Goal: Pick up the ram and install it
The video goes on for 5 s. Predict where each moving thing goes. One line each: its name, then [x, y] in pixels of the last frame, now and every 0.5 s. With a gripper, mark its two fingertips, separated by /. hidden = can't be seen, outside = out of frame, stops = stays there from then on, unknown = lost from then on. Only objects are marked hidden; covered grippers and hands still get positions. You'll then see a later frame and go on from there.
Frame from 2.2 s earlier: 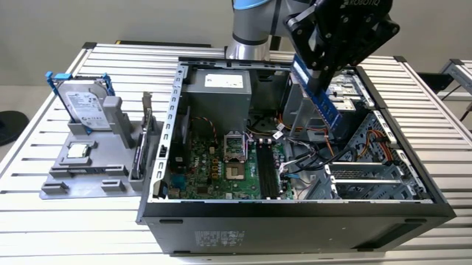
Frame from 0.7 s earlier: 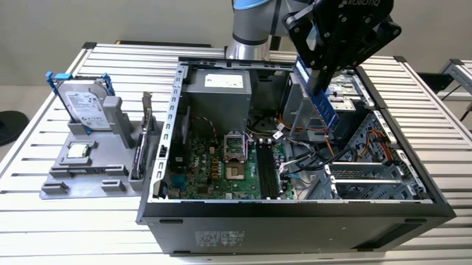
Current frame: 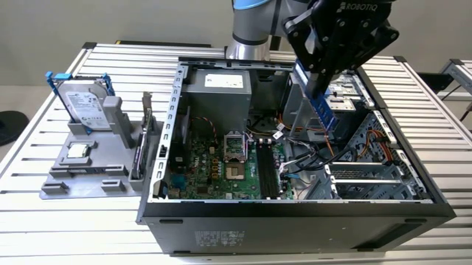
blue RAM stick: [315, 96] [314, 98] [312, 100] [312, 101] [311, 103] [310, 104] [310, 106] [309, 107] [309, 109] stops
gripper: [313, 93]/[313, 93] [312, 96]/[312, 96] [312, 98]/[312, 98] [311, 99]/[311, 99] [310, 101]/[310, 101] [310, 102]/[310, 102] [309, 104]/[309, 104] [309, 105]/[309, 105] stops

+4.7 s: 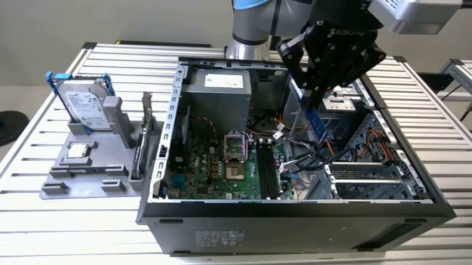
blue RAM stick: [308, 110] [308, 112] [308, 113] [307, 114] [307, 115] [306, 116] [306, 117] [306, 118] stops

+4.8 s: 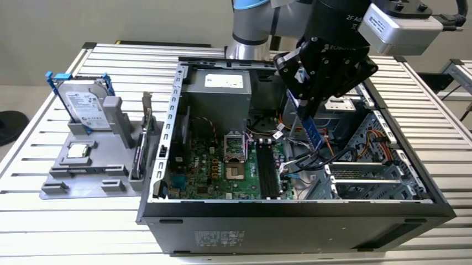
blue RAM stick: [305, 120] [304, 121] [304, 122] [303, 123] [303, 124] [302, 125] [302, 126] [302, 127] stops
gripper: [304, 115]/[304, 115] [304, 116]/[304, 116] [303, 117]/[303, 117] [303, 118]/[303, 118] [303, 119]/[303, 119] [302, 120]/[302, 120] [302, 121]/[302, 121] stops

